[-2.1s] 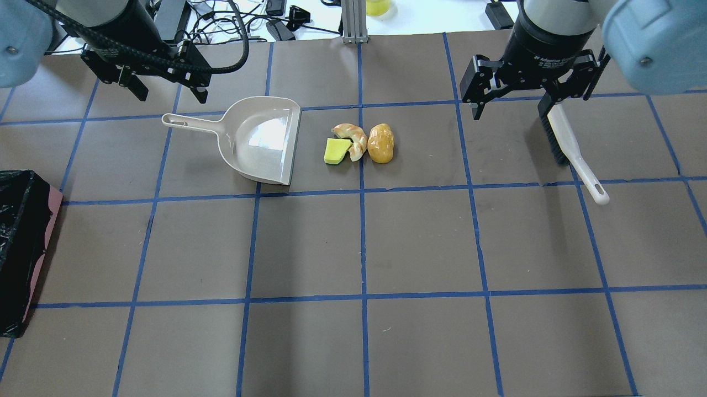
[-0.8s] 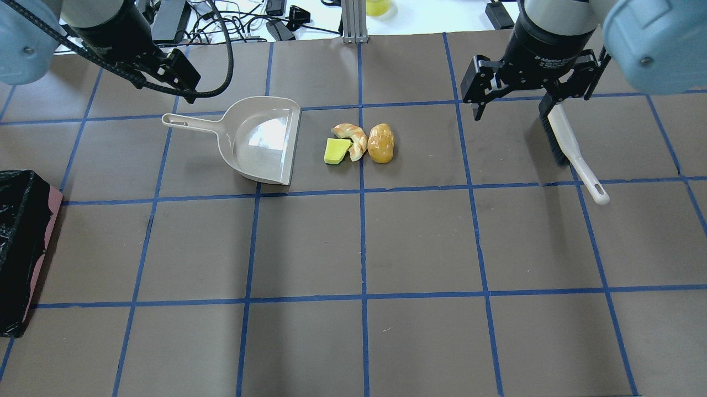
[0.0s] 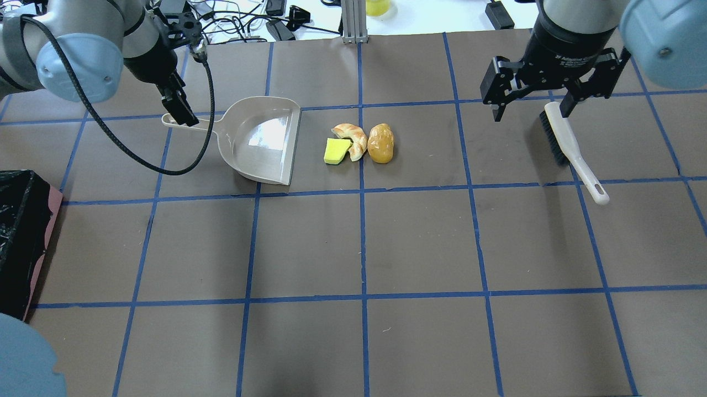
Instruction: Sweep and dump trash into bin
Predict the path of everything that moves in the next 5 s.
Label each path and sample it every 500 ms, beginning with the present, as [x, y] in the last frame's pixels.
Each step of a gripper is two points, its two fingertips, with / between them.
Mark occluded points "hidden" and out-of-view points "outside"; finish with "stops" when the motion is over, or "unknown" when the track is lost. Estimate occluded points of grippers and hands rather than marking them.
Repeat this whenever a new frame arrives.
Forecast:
robot's left gripper: [182, 92]/[195, 125] [179, 102]/[176, 136] [177, 110]/[172, 141] [186, 110]/[181, 140] [191, 114]/[186, 143] [192, 122]/[190, 140] [191, 126]/[190, 136] [194, 127]/[193, 137] stops
robot's right gripper: [497, 116]/[558, 113] [558, 127]/[618, 124] [590, 145]/[640, 138] [586, 161]/[626, 151] [574, 182]/[611, 172] [582, 193]/[620, 186] [580, 190]/[619, 185] [579, 190]/[615, 186] [582, 191]/[609, 188] [584, 190]/[598, 189] [584, 189]/[597, 188]

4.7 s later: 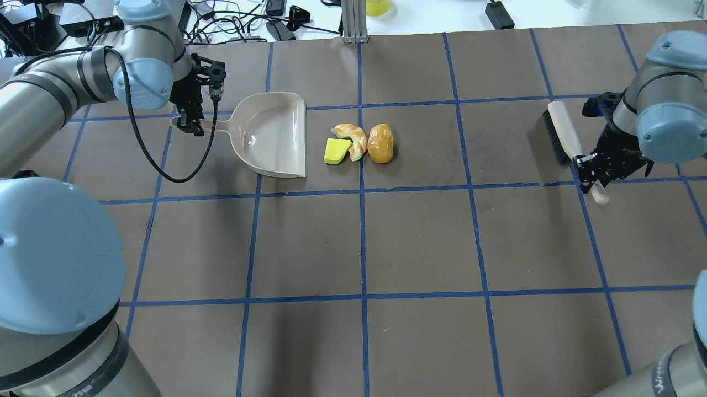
white hand brush with black bristles: [573, 148] [570, 141] [547, 133] [473, 130] [433, 142] [401, 153] [386, 152] [370, 148] [332, 139] [301, 132] [293, 131]
yellow sponge piece: [337, 151] [337, 151] [337, 151] [337, 151] [337, 151] [337, 151] [334, 151] [319, 149] [279, 136] [260, 129] [256, 131]
toy croissant: [352, 139] [352, 139] [352, 139] [352, 139] [352, 139] [352, 139] [349, 138] [337, 135] [306, 129] [279, 121] [273, 120]
golden-brown toy potato: [381, 143] [381, 143] [381, 143] [381, 143] [381, 143] [381, 143] [376, 143] [365, 140] hidden hidden hidden
robot's right gripper: [584, 190]/[597, 189] [583, 184]/[595, 183] [553, 168]/[566, 167] [470, 171]/[482, 171] [416, 188]/[429, 188] [393, 199]/[405, 201] [380, 197]/[392, 199] [351, 189]/[363, 191] [316, 180]/[327, 182] [288, 173]/[299, 176] [274, 172]/[285, 176]

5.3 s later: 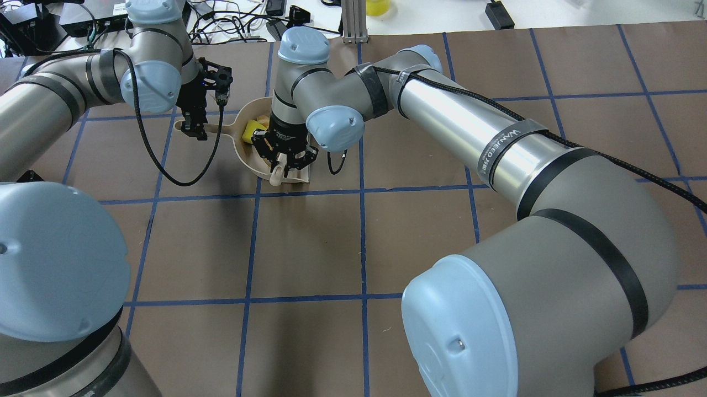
beige dustpan: [260, 138] [262, 137] [263, 132] [230, 127] [119, 141] [15, 173] [2, 163] [1, 173] hidden hidden hidden
white hand brush with black bristles: [289, 130] [305, 124] [344, 113] [412, 114] [528, 128] [557, 131] [564, 134] [569, 138] [572, 142] [574, 146] [574, 149]
yellow sponge piece: [254, 132] [257, 132] [259, 129] [226, 124] [117, 134] [9, 167] hidden hidden hidden hidden hidden
toy croissant: [271, 120] [277, 119] [284, 113] [254, 108] [150, 119] [39, 146] [1, 151] hidden hidden hidden hidden
golden-brown toy potato: hidden hidden [279, 141] [244, 137] [124, 155] [2, 195] hidden hidden hidden hidden hidden
robot's left gripper: [204, 131]/[203, 141] [210, 134]/[209, 144] [206, 127]/[205, 137] [163, 119]/[161, 131] [64, 131]/[58, 143] outside outside outside outside outside outside
robot's right gripper: [275, 171]/[286, 175] [302, 165]/[313, 167] [359, 155]/[371, 156] [450, 163]/[462, 163] [536, 169]/[549, 169] [568, 172]/[580, 172] [578, 175]/[590, 174] [581, 179]/[593, 178] [585, 183]/[597, 182] [587, 188]/[600, 187] [587, 191]/[599, 190]

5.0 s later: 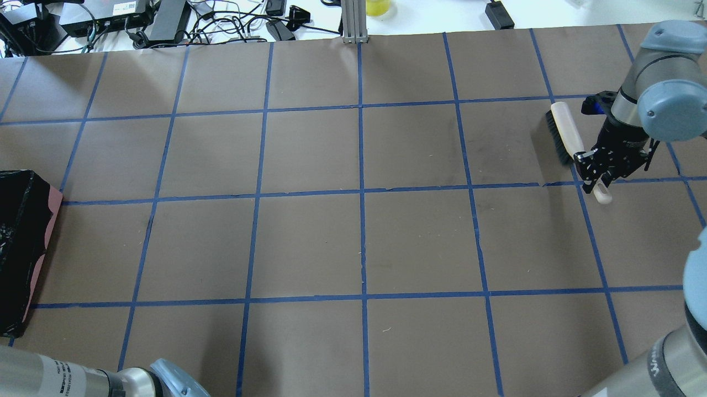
beige dustpan: hidden hidden hidden hidden hidden hidden hidden [9, 163] [35, 139] [114, 112] [174, 107]
robot's left gripper: outside outside outside outside outside outside outside outside outside [52, 81]/[45, 97] [126, 91]/[122, 104]
robot's right gripper: [587, 191]/[599, 190] [586, 191]/[599, 190] [577, 189]/[611, 187] [579, 181]/[622, 178] [612, 150]/[664, 146] [667, 85]/outside [645, 76]/[706, 74] [563, 84]/[626, 82] [545, 75]/[609, 73] [535, 76]/[595, 75] [527, 85]/[586, 84]

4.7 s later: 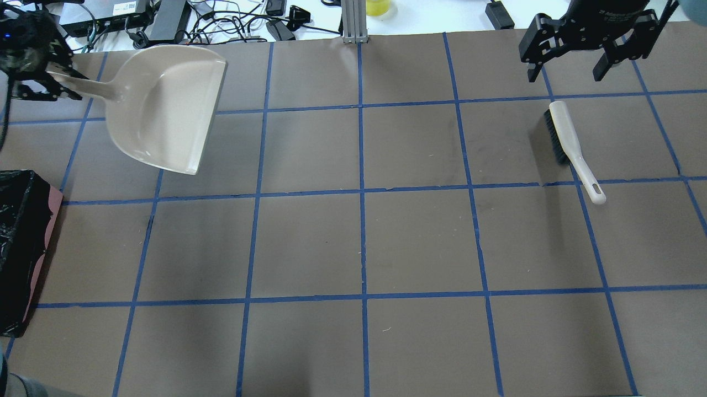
beige dustpan: [151, 105] [190, 109] [228, 113] [239, 121] [241, 131] [243, 138] stops
robot's left gripper: [95, 85]/[89, 100] [142, 93]/[137, 105] [179, 105]/[177, 116] [183, 119]/[181, 129] [188, 124]/[186, 135] [199, 86]/[195, 116] [238, 53]/[244, 87] [214, 58]/[240, 89] [176, 90]/[225, 105] [147, 89]/[204, 93] [144, 93]/[201, 96]
robot's right gripper: [532, 79]/[592, 78] [522, 90]/[580, 88] [513, 93]/[570, 91] [504, 94]/[561, 92] [504, 95]/[561, 93] [506, 94]/[564, 93] [506, 103]/[564, 102] [506, 102]/[564, 101] [503, 104]/[561, 103] [504, 102]/[562, 100] [505, 93]/[563, 92]

